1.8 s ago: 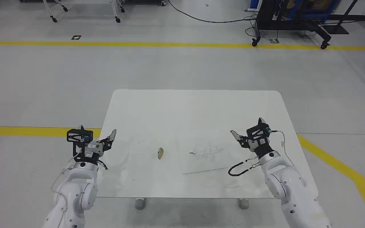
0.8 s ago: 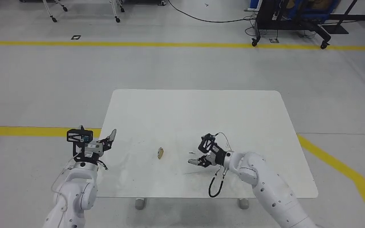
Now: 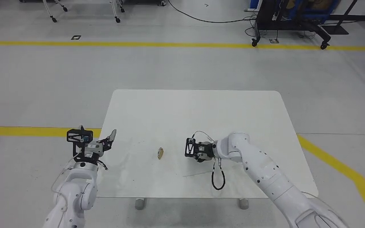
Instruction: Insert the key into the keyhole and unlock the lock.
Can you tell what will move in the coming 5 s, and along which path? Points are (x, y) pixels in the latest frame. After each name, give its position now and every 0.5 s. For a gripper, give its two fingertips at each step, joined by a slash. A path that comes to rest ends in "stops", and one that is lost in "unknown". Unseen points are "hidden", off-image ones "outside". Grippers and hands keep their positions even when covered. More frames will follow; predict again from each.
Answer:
small metal key: hidden hidden hidden (196, 134) (198, 133) (198, 132) (198, 132) (198, 132) (198, 128) (197, 123) (190, 120)
white sheet of paper: (208, 152) (210, 140) (210, 136) (210, 136) (211, 137) (211, 137) (211, 137) (222, 147) (225, 149) stops
robot's left gripper: (81, 127)/(118, 131) (81, 127)/(118, 131) (81, 127)/(118, 131) (81, 127)/(118, 131) (81, 127)/(118, 131) (125, 109)/(154, 124) (167, 105)/(189, 123) (169, 109)/(189, 128) (154, 102)/(173, 112) (142, 118)/(151, 126) (151, 129)/(160, 137)
robot's right gripper: (188, 155)/(189, 153) (192, 137)/(192, 137) (193, 137)/(193, 136) (194, 134)/(194, 134) (198, 130)/(198, 130) (198, 130)/(198, 130) (198, 130)/(198, 130) (198, 130)/(198, 130) (197, 130)/(197, 130) (206, 113)/(206, 113) (193, 115)/(193, 115)

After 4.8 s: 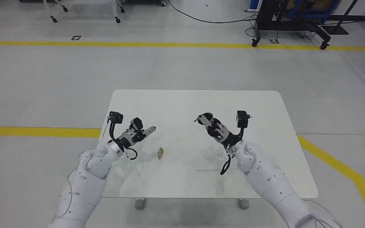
small metal key: (196, 120) (181, 121) (171, 123) (168, 124) (166, 124) (165, 124) (166, 124) (166, 123) (173, 135) (175, 140) (178, 145)
robot's left gripper: (141, 120)/(155, 128) (151, 117)/(129, 112) (157, 119)/(154, 123) (165, 124)/(165, 127) (166, 125)/(166, 126) (165, 125)/(165, 125) (165, 124)/(165, 124) (164, 123)/(164, 123) (172, 135)/(172, 135) (177, 145)/(177, 145) (177, 146)/(177, 146)
robot's right gripper: (200, 116)/(200, 115) (183, 115)/(183, 115) (174, 118)/(174, 118) (171, 119)/(171, 119) (166, 122)/(166, 122) (169, 121)/(169, 121) (169, 123)/(170, 122) (173, 126)/(173, 123) (181, 134)/(187, 130) (180, 147)/(184, 144) (178, 148)/(180, 146)

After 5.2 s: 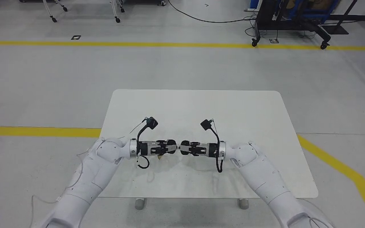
small metal key: (179, 148) (196, 136) (207, 129) (209, 128) (209, 128) (209, 128) (209, 128) (209, 128) (204, 125) (197, 121) (199, 117)
brass padlock: (160, 153) (160, 153) (160, 153) (160, 153) (160, 153) (160, 153) (166, 147) (172, 142) (172, 135) (170, 129) (171, 130)
robot's left gripper: (178, 147)/(178, 147) (173, 141)/(178, 147) (170, 140)/(176, 148) (138, 139)/(158, 157) (147, 143)/(168, 159) (158, 149)/(165, 154) (163, 151)/(163, 151) (168, 137)/(169, 137) (173, 137)/(173, 137) (174, 126)/(174, 126) (176, 125)/(176, 125)
robot's right gripper: (179, 147)/(179, 147) (188, 139)/(188, 139) (211, 129)/(211, 129) (211, 129)/(211, 129) (211, 129)/(211, 129) (211, 129)/(211, 129) (211, 129)/(211, 129) (211, 129)/(211, 129) (209, 128)/(209, 128) (200, 122)/(200, 122) (202, 117)/(202, 117)

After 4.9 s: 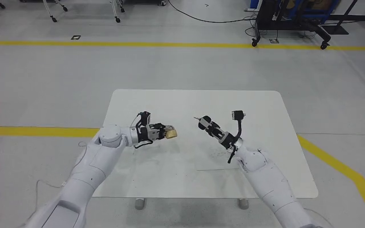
brass padlock: (171, 132) (173, 122) (177, 114) (184, 112) (188, 112) (192, 113) (194, 113) (196, 114) (197, 116) (195, 113) (194, 111)
robot's left gripper: (175, 128)/(175, 128) (176, 123)/(176, 123) (182, 109)/(182, 108) (184, 108)/(184, 108) (192, 107)/(192, 106) (194, 108)/(194, 108) (195, 109)/(195, 109) (196, 110)/(196, 110) (199, 114)/(199, 113) (196, 109)/(196, 109) (195, 106)/(195, 106)
robot's right gripper: (200, 119)/(200, 119) (205, 115)/(205, 115) (200, 119)/(200, 119) (200, 122)/(200, 122) (197, 125)/(197, 126) (201, 122)/(201, 122) (200, 121)/(200, 121) (201, 121)/(201, 121) (200, 120)/(200, 121) (196, 120)/(192, 134) (206, 117)/(193, 136)

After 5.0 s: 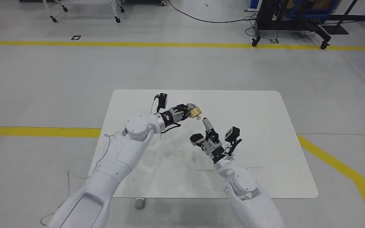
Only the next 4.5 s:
small metal key: (197, 117) (196, 118) (197, 120) (198, 121) (201, 122) (200, 122) (202, 136) (204, 148) stops
brass padlock: (194, 111) (193, 111) (194, 113) (195, 115) (197, 116) (196, 116) (199, 130) (202, 142) stops
robot's left gripper: (195, 106)/(195, 106) (196, 107)/(196, 107) (197, 109)/(197, 109) (198, 111)/(198, 111) (200, 112)/(200, 111) (199, 110)/(199, 110) (195, 114)/(196, 113) (202, 140)/(203, 140) (197, 133)/(216, 125) (188, 100)/(209, 107)
robot's right gripper: (206, 117)/(193, 136) (201, 120)/(194, 130) (201, 121)/(198, 125) (199, 122)/(199, 122) (201, 121)/(201, 121) (201, 120)/(200, 121) (250, 112)/(224, 127) (260, 112)/(230, 127) (260, 112)/(230, 127) (308, 109)/(265, 111)

